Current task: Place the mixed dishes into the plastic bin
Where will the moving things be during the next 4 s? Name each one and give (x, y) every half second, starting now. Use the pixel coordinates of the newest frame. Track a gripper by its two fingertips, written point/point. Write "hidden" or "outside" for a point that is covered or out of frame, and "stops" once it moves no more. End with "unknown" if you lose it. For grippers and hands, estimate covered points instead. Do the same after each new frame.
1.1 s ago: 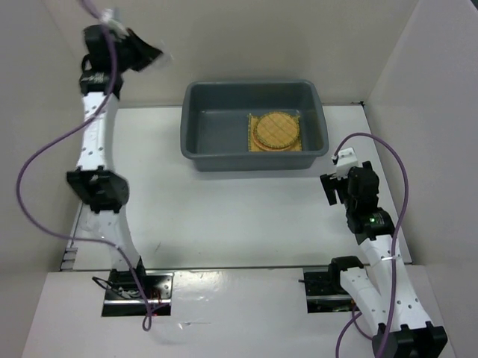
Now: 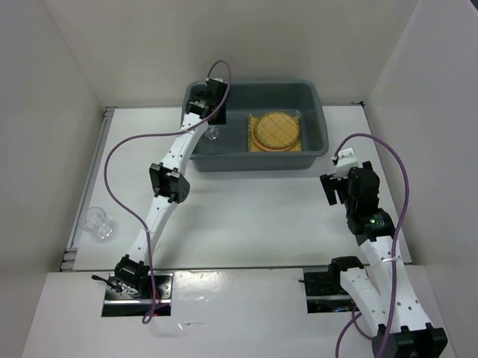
clear plastic cup: (98, 222) (98, 222) (98, 222) (99, 222) (105, 206) (147, 89) (207, 142) (209, 142) (213, 142)
robot's left gripper: (212, 122)/(221, 122) (154, 82)/(177, 69) (77, 188)/(88, 164) (93, 224)/(98, 202) (101, 209)/(102, 206) (170, 67)/(172, 66) (210, 144)/(212, 144) (214, 142)/(216, 142) (212, 135)/(232, 139)

